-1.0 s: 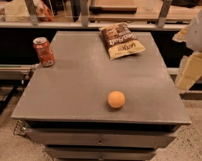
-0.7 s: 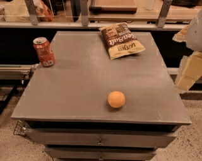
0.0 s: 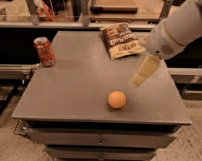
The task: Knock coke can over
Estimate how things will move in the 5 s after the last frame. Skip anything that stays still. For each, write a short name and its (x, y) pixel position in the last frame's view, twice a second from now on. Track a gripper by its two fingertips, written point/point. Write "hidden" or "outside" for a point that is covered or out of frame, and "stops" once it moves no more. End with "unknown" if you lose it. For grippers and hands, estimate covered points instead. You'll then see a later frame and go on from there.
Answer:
red coke can: (44, 52) (44, 52) (44, 52) (44, 52) (44, 52) (44, 52) (43, 52) (38, 54) (44, 50) (64, 43) (89, 38)
robot gripper: (134, 85)/(138, 43) (101, 72)/(113, 38) (94, 72)/(107, 37) (70, 68)/(87, 37) (46, 64)/(67, 37) (34, 65)/(55, 39) (25, 63)/(44, 39) (26, 56)/(37, 43) (33, 52)/(43, 40) (54, 45)/(63, 32) (80, 42)/(88, 28)

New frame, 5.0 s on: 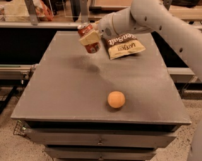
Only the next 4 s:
red coke can: (89, 38) (95, 42) (95, 52) (92, 61) (89, 62) (85, 63) (84, 65) (84, 66) (84, 63)
robot gripper: (80, 42)/(88, 28) (88, 48)/(93, 34) (90, 60)/(92, 44) (89, 71)/(88, 53) (87, 76)/(85, 52) (85, 81)/(81, 51) (86, 83)/(80, 52) (92, 79)/(88, 48) (102, 73)/(102, 42)

